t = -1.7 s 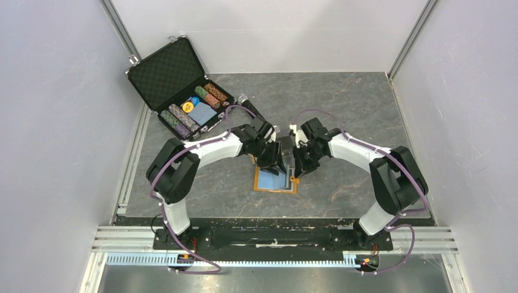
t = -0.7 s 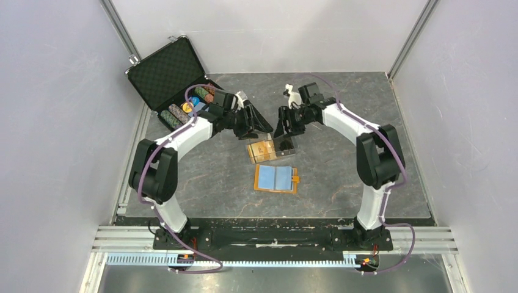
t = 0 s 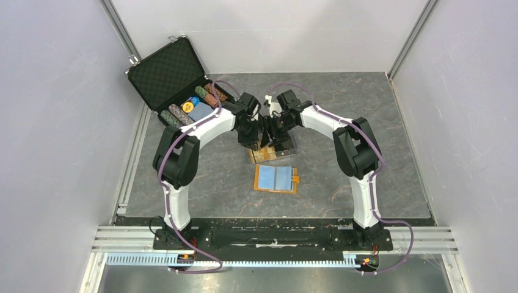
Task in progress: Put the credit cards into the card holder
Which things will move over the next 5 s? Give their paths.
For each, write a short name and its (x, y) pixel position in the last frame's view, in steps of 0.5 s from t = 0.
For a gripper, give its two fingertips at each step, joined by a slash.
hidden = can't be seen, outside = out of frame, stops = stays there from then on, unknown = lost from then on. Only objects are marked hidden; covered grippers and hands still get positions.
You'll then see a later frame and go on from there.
gold credit card: (262, 151) (262, 150) (261, 149) (261, 149) (261, 149) (261, 149) (261, 148) (260, 145) (257, 134) (264, 155) (273, 168)
robot's left gripper: (256, 149)/(257, 149) (251, 155)/(251, 155) (252, 155)/(252, 155) (249, 158)/(249, 158) (249, 158)/(249, 158) (249, 158)/(249, 158) (249, 158)/(249, 158) (249, 157)/(249, 157) (254, 135)/(259, 135) (254, 173)/(258, 172) (256, 184)/(257, 184)
robot's right gripper: (262, 146)/(269, 146) (262, 151)/(270, 150) (260, 151)/(265, 151) (261, 151)/(261, 151) (261, 151)/(261, 151) (261, 151)/(261, 151) (256, 151)/(256, 151) (255, 152)/(255, 152) (254, 140)/(254, 140) (273, 167)/(273, 167) (282, 180)/(282, 180)

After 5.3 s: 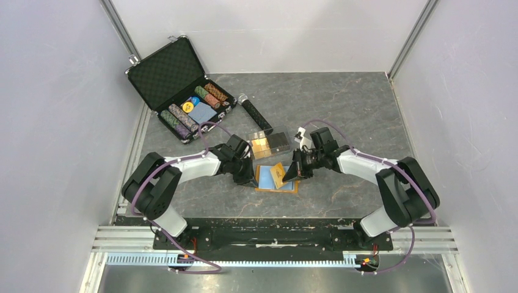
orange card holder with blue sleeves: (276, 179) (277, 179) (278, 179) (279, 178) (280, 178) (280, 175) (279, 173) (281, 172) (284, 172) (288, 172) (289, 170)
gold credit card: (278, 176) (281, 177) (282, 178) (284, 180) (283, 177) (279, 174) (275, 172) (277, 171) (283, 170) (289, 169) (289, 169)
robot's left gripper: (257, 185)/(257, 185) (258, 185)/(258, 185) (259, 185)/(259, 185) (260, 185)/(260, 185) (261, 185)/(261, 185) (262, 185)/(262, 185) (262, 186)/(262, 186) (264, 187)/(264, 187) (266, 186)/(266, 186) (264, 183)/(264, 183) (269, 178)/(269, 178)
robot's right gripper: (283, 180)/(283, 180) (287, 181)/(287, 181) (288, 183)/(288, 183) (291, 185)/(291, 185) (290, 184)/(290, 184) (286, 178)/(286, 178) (278, 178)/(278, 178) (275, 179)/(278, 180) (274, 180)/(285, 180) (276, 178)/(291, 175) (282, 176)/(296, 172)

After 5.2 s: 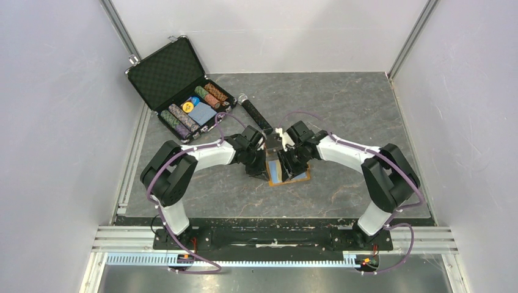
orange card holder with blue sleeves: (288, 170) (287, 167) (287, 166) (286, 166) (282, 167) (281, 168) (282, 170) (275, 178) (267, 184) (257, 186) (257, 185)
gold credit card: (286, 169) (286, 167) (284, 165) (281, 166) (278, 166) (275, 167) (271, 169) (264, 178) (256, 182) (248, 184) (248, 183)
black microphone: (255, 114) (255, 114) (257, 112) (261, 109) (265, 106) stops
robot's left gripper: (269, 179)/(269, 179) (264, 178)/(264, 178) (268, 168)/(268, 168) (271, 164)/(271, 164) (261, 174)/(263, 174) (258, 167)/(264, 165) (264, 172)/(267, 171) (260, 180)/(260, 180) (249, 182)/(249, 182) (242, 184)/(242, 184) (244, 182)/(244, 182)
robot's right gripper: (283, 180)/(288, 178) (283, 178)/(291, 176) (287, 167)/(295, 166) (280, 166)/(285, 165) (272, 173)/(276, 173) (279, 164)/(285, 163) (273, 172)/(278, 172) (266, 183)/(273, 181) (265, 180)/(275, 176) (267, 190)/(275, 186) (267, 188)/(276, 184)

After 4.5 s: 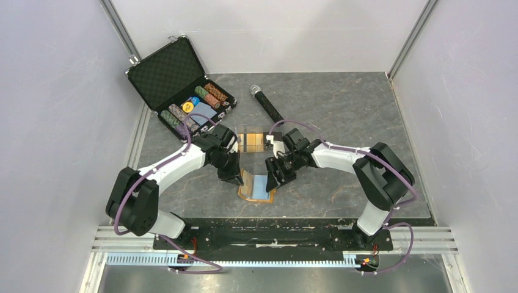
robot's left gripper: (242, 184)/(242, 184) (244, 182)/(244, 182) (245, 180)/(245, 180) (245, 180)/(245, 180) (245, 179)/(245, 179) (242, 176)/(242, 176) (238, 174)/(241, 174) (256, 176)/(264, 176) (268, 181)/(275, 181) (267, 184)/(272, 184) (271, 178)/(274, 177)
robot's right gripper: (267, 190)/(275, 187) (267, 188)/(276, 183) (266, 192)/(272, 188) (267, 181)/(275, 176) (266, 188)/(270, 185) (270, 196)/(272, 193) (274, 198)/(277, 196) (272, 185)/(275, 184) (279, 168)/(282, 168) (267, 167)/(268, 167) (267, 171)/(267, 171)

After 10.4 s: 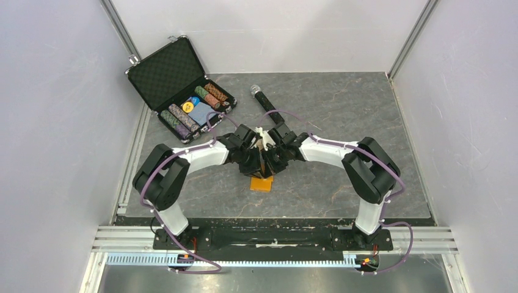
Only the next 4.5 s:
robot's left gripper: (262, 177)/(264, 177) (267, 177)/(269, 177) (269, 178)/(270, 178) (270, 179)/(273, 179) (275, 183)/(275, 183) (273, 180)/(273, 180) (270, 178)/(270, 178) (266, 176)/(266, 176) stops

